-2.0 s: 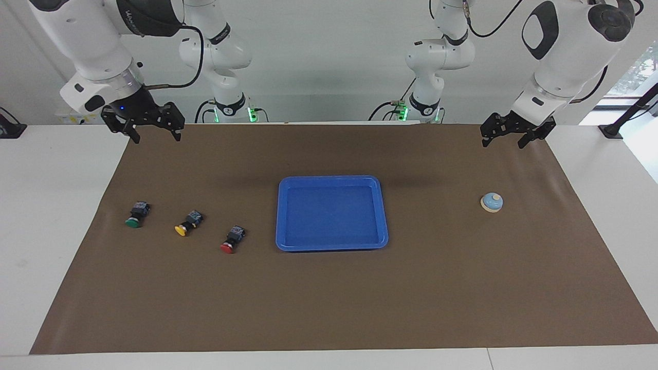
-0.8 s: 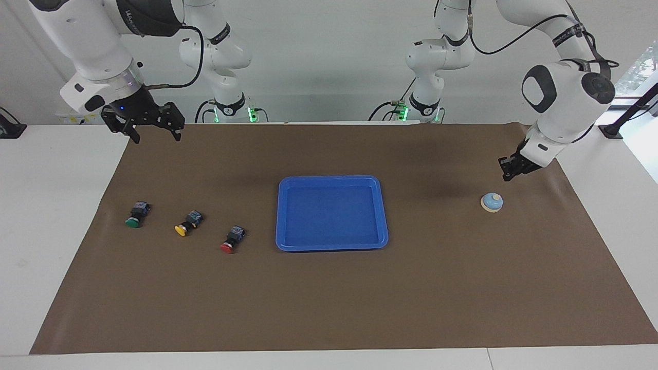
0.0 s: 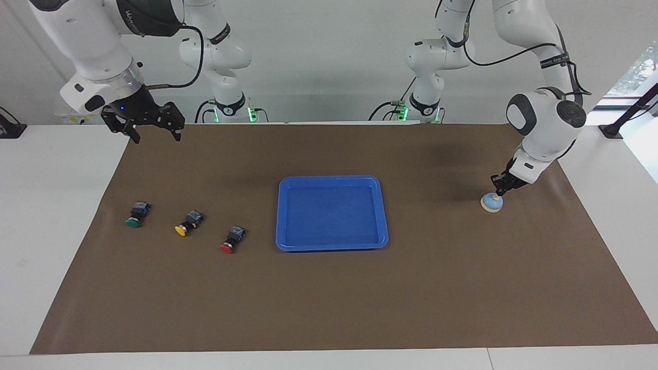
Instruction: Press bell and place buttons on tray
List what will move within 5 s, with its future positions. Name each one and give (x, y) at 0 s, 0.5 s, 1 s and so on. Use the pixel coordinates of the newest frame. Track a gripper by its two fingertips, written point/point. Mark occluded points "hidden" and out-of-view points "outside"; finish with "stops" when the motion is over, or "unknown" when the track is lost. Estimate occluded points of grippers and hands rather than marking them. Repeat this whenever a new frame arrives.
red push button: (233, 239) (233, 239) (233, 239) (233, 239) (233, 239) (233, 239) (233, 239) (233, 239) (233, 239) (233, 239) (261, 227)
robot's left gripper: (501, 193)/(502, 193) (500, 194)/(500, 194) (503, 150)/(522, 150) (502, 134)/(533, 132) (498, 142)/(529, 140) (489, 142)/(521, 141) (493, 141)/(526, 139) stops
robot's right gripper: (139, 140)/(177, 138) (139, 140)/(177, 138) (139, 140)/(177, 138) (139, 140)/(177, 138) (139, 138)/(177, 136) (165, 156)/(200, 158) (204, 198)/(233, 205) (219, 223)/(244, 230) (220, 236)/(245, 244) (227, 241)/(240, 245) (245, 229)/(258, 232)

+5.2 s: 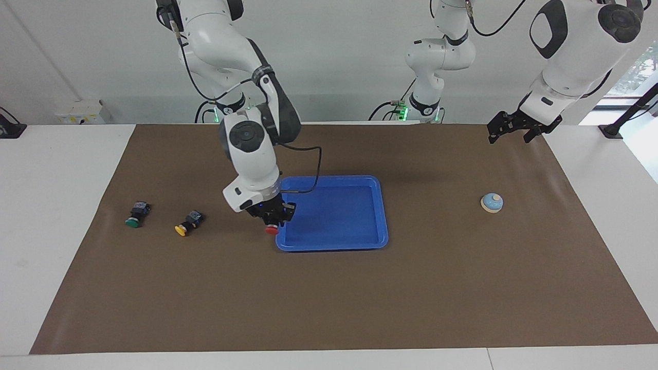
red push button: (275, 221) (302, 217) stops
yellow push button: (189, 223) (189, 223) (189, 223) (189, 223) (189, 223) (189, 223) (190, 223) (201, 221) (242, 212) (310, 206) (330, 214)
robot's right gripper: (271, 222)/(284, 223) (295, 220)/(308, 221) (292, 219)/(310, 220) (231, 211)/(259, 217) (172, 209)/(197, 220) (177, 215)/(199, 227) (184, 222)/(198, 229) (190, 223)/(199, 228) (241, 210)/(254, 213) (315, 205)/(328, 206) (327, 215)/(339, 215)

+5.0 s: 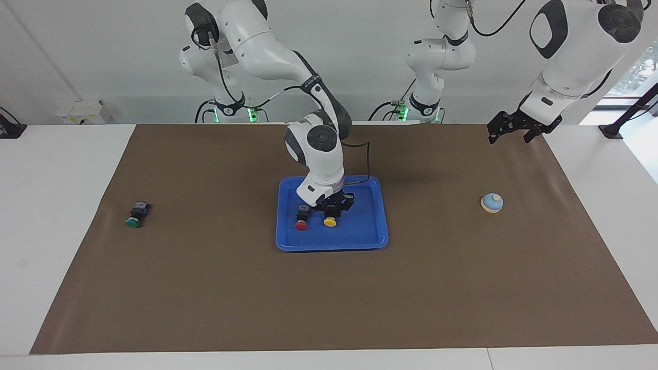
green push button: (137, 214) (137, 214) (137, 214) (137, 214) (137, 214) (137, 214) (139, 214) (190, 211) (273, 205) (346, 201) (361, 212)
robot's right gripper: (327, 215)/(339, 215) (323, 215)/(340, 215) (252, 216)/(281, 223) (141, 211)/(171, 217) (115, 211)/(143, 215) (125, 211)/(149, 215) (134, 213)/(146, 215) (167, 212)/(180, 213) (281, 197)/(295, 198) (343, 201)/(355, 200) (353, 214)/(365, 212)

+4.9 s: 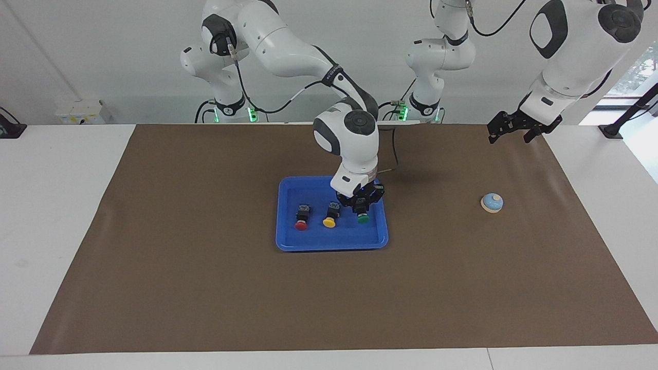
robot's left gripper: (494, 140)/(526, 139) (494, 140)/(526, 139) (494, 140)/(526, 139) (494, 140)/(526, 139) (494, 140)/(526, 139) (494, 140)/(526, 139) (496, 140)/(527, 139) (521, 163)/(524, 162) (513, 194)/(514, 194) (500, 198)/(501, 198) (504, 194)/(504, 194)
robot's right gripper: (354, 211)/(366, 210) (352, 217)/(365, 215) (314, 214)/(344, 216) (214, 205)/(247, 209) (158, 181)/(193, 183) (153, 145)/(188, 147) (146, 148)/(180, 150) (148, 148)/(182, 150) (140, 135)/(176, 136) stops

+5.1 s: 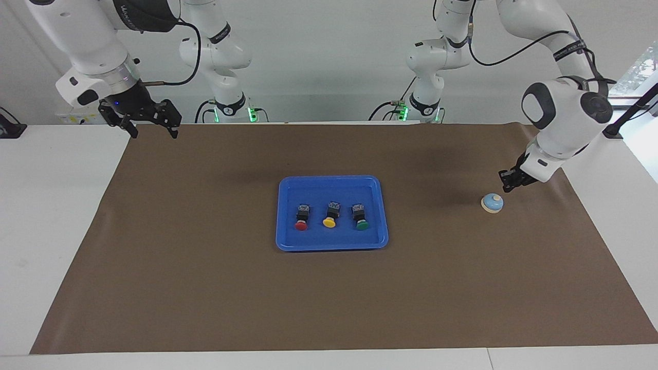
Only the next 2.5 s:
robot's left gripper: (508, 189)/(508, 189) (503, 156)/(521, 156) (492, 137)/(524, 138) (489, 139)/(521, 140) (484, 137)/(516, 138) (482, 137)/(515, 138)

